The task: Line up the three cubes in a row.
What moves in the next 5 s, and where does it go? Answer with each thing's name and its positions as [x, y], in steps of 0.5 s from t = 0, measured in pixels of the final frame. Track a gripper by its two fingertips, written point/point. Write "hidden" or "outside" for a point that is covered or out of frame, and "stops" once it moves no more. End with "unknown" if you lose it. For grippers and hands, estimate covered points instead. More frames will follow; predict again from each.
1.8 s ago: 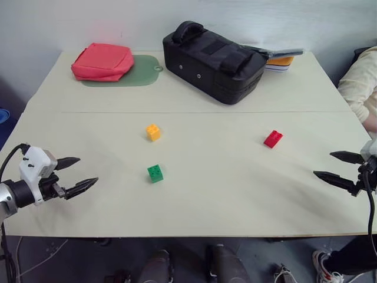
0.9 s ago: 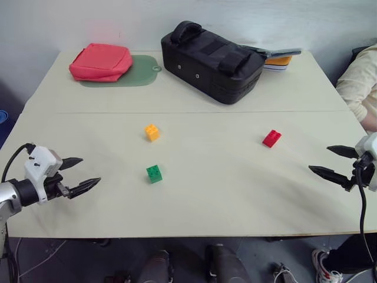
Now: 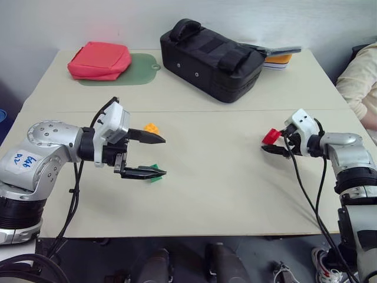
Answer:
red cube: [272, 137] [264, 145] [254, 175] [249, 195] stops
green cube: [156, 173] [156, 173] [156, 173] [156, 173] [156, 173] [156, 173] [156, 173] [156, 173] [157, 172] [168, 173] [190, 186]
left gripper: [166, 141]/[167, 173] [169, 142]/[168, 174] [171, 156]/[166, 190] [172, 164]/[164, 200] [165, 162]/[159, 197] [136, 158]/[140, 187] [142, 159]/[148, 185] [149, 159]/[155, 183] [156, 162]/[163, 181] [170, 167]/[174, 181] [193, 179]/[194, 195]
right gripper: [277, 132]/[262, 147] [267, 142]/[258, 154] [254, 169]/[250, 184] [247, 187]/[246, 203] [256, 178]/[257, 200] [283, 154]/[283, 185] [273, 153]/[273, 185] [262, 151]/[264, 185] [254, 151]/[256, 185] [253, 156]/[254, 189] [254, 167]/[254, 201]

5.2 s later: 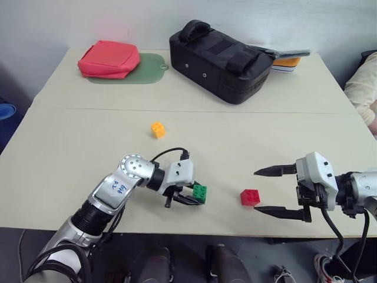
yellow cube: [156, 131] [156, 131] [156, 131] [156, 131] [156, 131] [156, 131] [156, 131] [155, 144] [152, 164] [149, 183] [150, 189]
left gripper: [203, 187]/[203, 204] [207, 188]/[209, 204] [206, 188]/[207, 209] [181, 172]/[183, 199] [95, 166]/[110, 186] [118, 144]/[133, 161] [154, 120]/[167, 134] [156, 137]/[164, 151] [154, 156]/[159, 171] [153, 176]/[154, 192] [154, 182]/[153, 197]
right gripper: [254, 173]/[254, 208] [254, 173]/[254, 208] [254, 173]/[254, 207] [254, 169]/[254, 203] [256, 143]/[253, 175] [258, 140]/[254, 171] [259, 141]/[254, 172] [256, 148]/[252, 179] [252, 156]/[250, 188] [247, 163]/[248, 197] [247, 163]/[248, 196]

